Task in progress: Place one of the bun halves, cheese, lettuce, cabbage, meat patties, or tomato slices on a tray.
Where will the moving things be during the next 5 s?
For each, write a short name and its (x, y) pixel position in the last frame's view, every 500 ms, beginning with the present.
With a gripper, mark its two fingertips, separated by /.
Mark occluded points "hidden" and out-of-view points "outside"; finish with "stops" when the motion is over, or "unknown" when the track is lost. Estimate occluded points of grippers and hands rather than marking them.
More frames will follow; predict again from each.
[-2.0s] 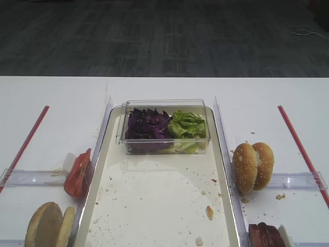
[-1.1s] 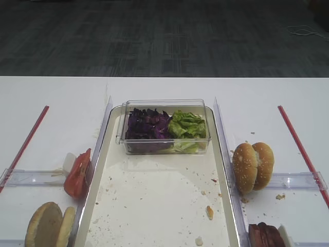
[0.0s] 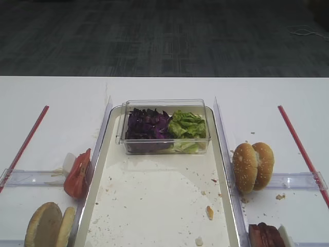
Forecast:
plain bun half: (65, 230) (65, 230) (65, 230) (65, 230) (65, 230) (65, 230) (65, 230) (65, 230) (65, 230) (65, 229) (74, 217)
robot's left gripper: outside outside outside outside outside/(21, 205) (36, 226)/(83, 241) (56, 235)/(100, 245) (57, 237)/outside (57, 236)/(70, 240) (57, 235)/(64, 238) (55, 212)/(62, 214)

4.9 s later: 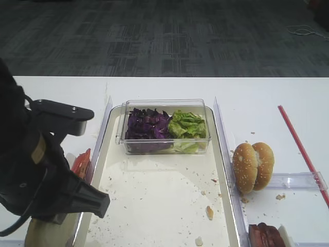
plain bun half: (65, 221) (125, 200) (153, 190) (155, 189) (166, 190) (171, 193) (180, 201) (185, 205) stops
robot's left gripper: (56, 216)/(63, 217) (114, 195)/(120, 196) (165, 172)/(171, 172) (156, 182)/(162, 181) (162, 187)/(168, 187) (167, 188)/(172, 187) (154, 189)/(179, 186) (150, 183)/(177, 180) (155, 163)/(183, 160) (155, 156)/(185, 153) (83, 158)/(113, 164)

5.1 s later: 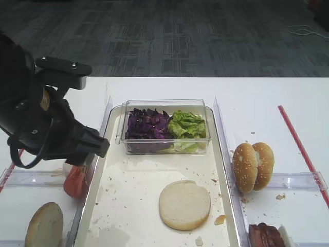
robot's left gripper: (62, 152)/(92, 160) (6, 148)/(38, 151) outside outside outside outside outside outside stops

